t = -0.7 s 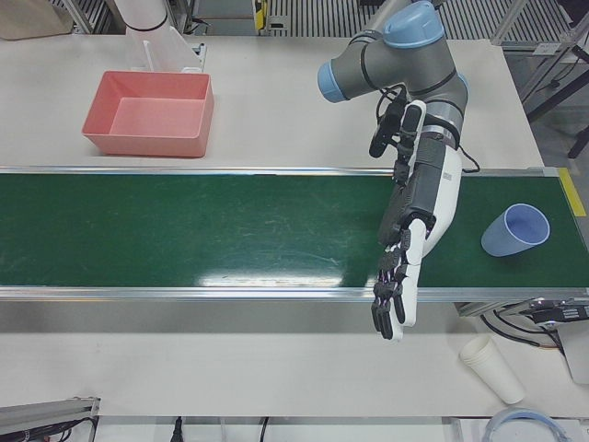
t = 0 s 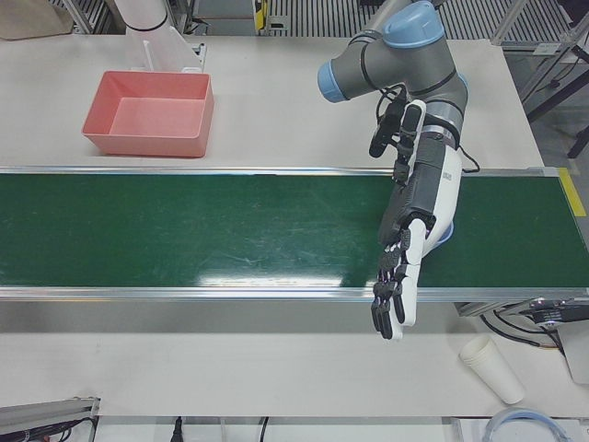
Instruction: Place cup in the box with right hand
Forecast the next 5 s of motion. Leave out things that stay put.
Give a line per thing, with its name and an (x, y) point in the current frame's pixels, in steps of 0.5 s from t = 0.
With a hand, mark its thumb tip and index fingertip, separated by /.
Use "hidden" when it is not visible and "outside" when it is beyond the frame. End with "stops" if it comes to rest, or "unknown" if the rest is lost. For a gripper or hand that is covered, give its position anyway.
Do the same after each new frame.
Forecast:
blue plastic cup: (425, 229) (359, 229) (291, 228) (219, 228) (150, 227) (84, 227) (18, 227) hidden hidden hidden hidden

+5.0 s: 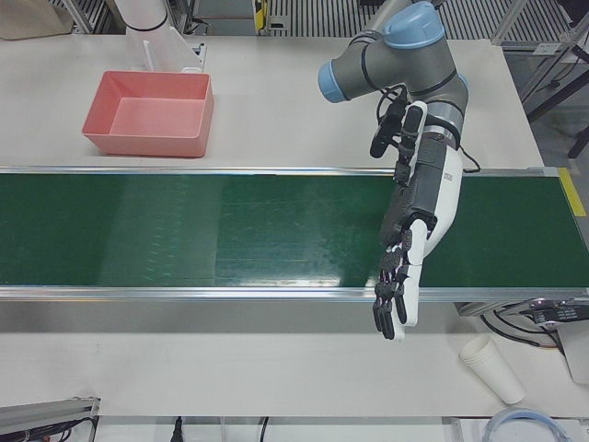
blue plastic cup: hidden hidden hidden hidden hidden hidden (47, 31) (89, 63) (131, 95) (169, 125) (171, 128)
left robot hand: outside outside outside outside outside outside (37, 15)/(64, 34) (26, 12)/(42, 43) (15, 8)/(20, 51) (6, 6)/(1, 59) outside

